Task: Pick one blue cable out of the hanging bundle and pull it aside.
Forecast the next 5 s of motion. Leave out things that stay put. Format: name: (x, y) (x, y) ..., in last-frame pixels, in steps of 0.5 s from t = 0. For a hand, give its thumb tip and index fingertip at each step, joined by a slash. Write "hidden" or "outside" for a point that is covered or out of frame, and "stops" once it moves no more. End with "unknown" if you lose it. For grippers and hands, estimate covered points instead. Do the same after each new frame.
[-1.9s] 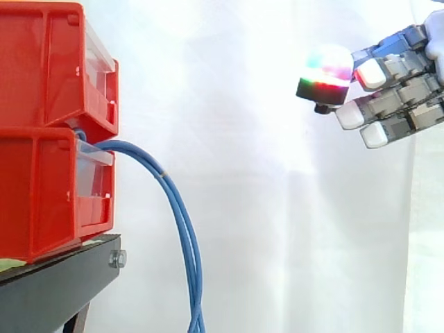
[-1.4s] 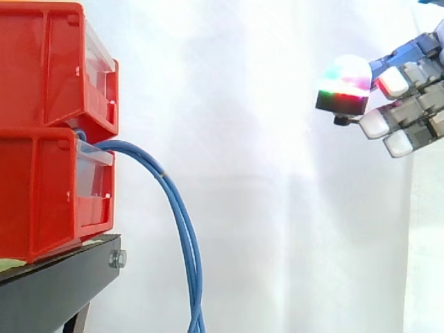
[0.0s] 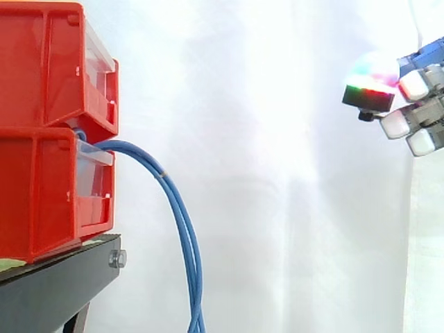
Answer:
blue cable with yellow tag: (180, 205) (180, 205) (180, 205) (180, 205) (180, 205) (180, 205) (180, 205) (179, 205) (182, 203) (189, 198) (198, 191)
plain blue cable: (174, 206) (174, 206) (174, 206) (174, 206) (174, 206) (174, 206) (174, 206) (173, 206) (176, 204) (183, 200) (191, 194)
plain blue cable: (178, 206) (178, 206) (178, 206) (178, 206) (178, 206) (178, 206) (178, 206) (177, 206) (180, 204) (187, 199) (196, 193)
five-fingered robot hand: outside (420, 14)/(349, 103) (389, 32)/(323, 116) (365, 59)/(306, 136) (338, 101)/(281, 170) (316, 128)/(258, 195) (260, 166)/(201, 232) (201, 202)/(138, 273) (199, 192)/(136, 265) (203, 169)/(146, 242) (205, 147)/(156, 208)

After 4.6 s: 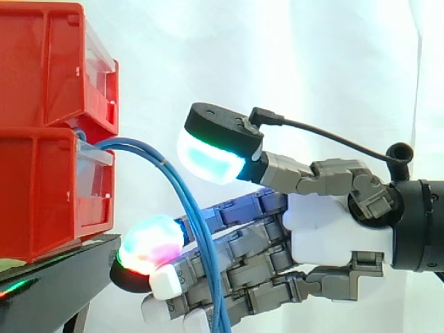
blue cable with yellow tag: (190, 197) (200, 189) (210, 180) (219, 172) (229, 164) (232, 163) (235, 162) (244, 156) (245, 152) (240, 150) (248, 146)
plain blue cable: (184, 199) (194, 193) (204, 184) (213, 175) (222, 167) (227, 165) (230, 164) (233, 159) (234, 155) (231, 152) (225, 164)
plain blue cable: (188, 198) (198, 191) (209, 182) (218, 174) (227, 166) (231, 164) (233, 163) (239, 158) (240, 154) (236, 151) (245, 145)
five-fingered robot hand: (204, 164)/(148, 237) (205, 144)/(158, 201) (207, 136)/(168, 181) (209, 131)/(176, 171) (210, 126)/(184, 161) (212, 126)/(189, 159) (216, 128)/(194, 155) (222, 122)/(196, 147) (222, 117)/(196, 143) (217, 113)/(196, 140) (221, 112)/(200, 137)

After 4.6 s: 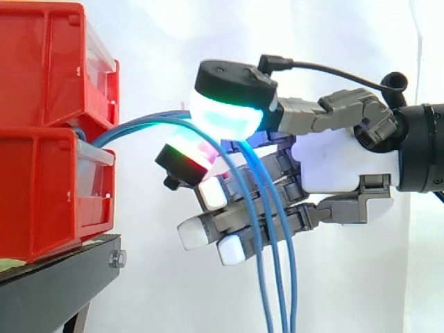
blue cable with yellow tag: (243, 148) (249, 146) (254, 143) (259, 139) (264, 135) (265, 138) (262, 127) (261, 119) (261, 114) stops
plain blue cable: (228, 159) (225, 165) (224, 168) (226, 164) (228, 160) (231, 159) (231, 150) (231, 148) (232, 148) (233, 149) (231, 152)
plain blue cable: (241, 147) (246, 144) (251, 140) (253, 134) (255, 128) (254, 128) (253, 128) (240, 130) (223, 133) (212, 135) (209, 136)
five-fingered robot hand: (221, 123)/(196, 139) (221, 109)/(202, 136) (221, 99)/(205, 133) (223, 93)/(207, 128) (224, 87)/(210, 123) (227, 91)/(210, 122) (236, 94)/(214, 118) (236, 89)/(216, 114) (233, 83)/(216, 110) (234, 78)/(216, 109) (232, 71)/(215, 111)

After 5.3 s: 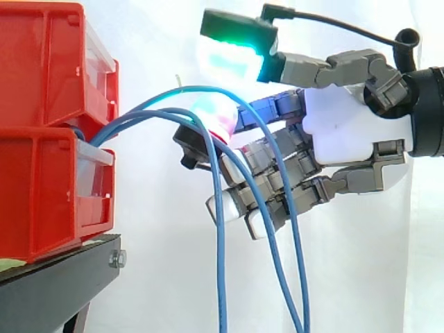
blue cable with yellow tag: (256, 116) (256, 118) (261, 129) (263, 167) (262, 198) (263, 193) (266, 174) (262, 167) (271, 166) (266, 157) (270, 149)
plain blue cable: (231, 155) (230, 153) (201, 183) (174, 204) (160, 213) (164, 211) (174, 204) (179, 200) (177, 203) (179, 200) (181, 198)
plain blue cable: (207, 137) (208, 137) (205, 155) (197, 176) (192, 190) stops
five-fingered robot hand: (223, 64)/(214, 112) (223, 75)/(214, 110) (231, 97)/(225, 130) (248, 147)/(242, 180) (262, 186)/(256, 218) (262, 179)/(257, 212) (260, 151)/(259, 192) (259, 127)/(261, 190) (258, 153)/(266, 185) (255, 142)/(263, 176) (255, 128)/(262, 166)

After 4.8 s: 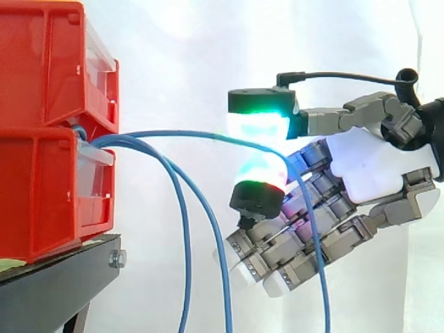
blue cable with yellow tag: (269, 150) (272, 148) (279, 139) (281, 138) (283, 137) (278, 136) (282, 135) (275, 129) (263, 124) (255, 129) (257, 131)
five-fingered robot hand: (255, 131)/(262, 167) (257, 123)/(264, 164) (255, 114)/(262, 152) (253, 114)/(261, 150) (252, 114)/(260, 148) (251, 108)/(260, 146) (249, 109)/(259, 143) (246, 97)/(255, 137) (243, 84)/(248, 134) (242, 83)/(236, 139) (244, 93)/(236, 138)

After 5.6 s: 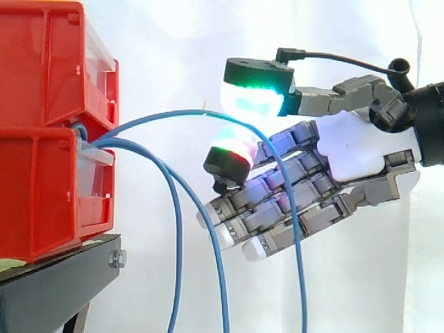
blue cable with yellow tag: (259, 135) (266, 133) (271, 135) (268, 155) (265, 183) (263, 210) (262, 223) (260, 223) (252, 236) (247, 238) (246, 237)
plain blue cable: (176, 203) (176, 203) (176, 203) (170, 207) (164, 211) (162, 213) (163, 212) (165, 211) (161, 213) (166, 209) (164, 210)
plain blue cable: (190, 192) (190, 193) (189, 193) (186, 196) (186, 199) (189, 201) (192, 202) (195, 201) (191, 203) (184, 209) (171, 214)
five-fingered robot hand: (246, 105)/(235, 137) (244, 105)/(238, 135) (244, 110)/(240, 139) (252, 137)/(248, 165) (264, 170)/(263, 200) (276, 200)/(279, 232) (281, 214)/(287, 247) (279, 214)/(285, 247) (285, 234)/(291, 270) (280, 233)/(282, 266) (279, 231)/(282, 264)

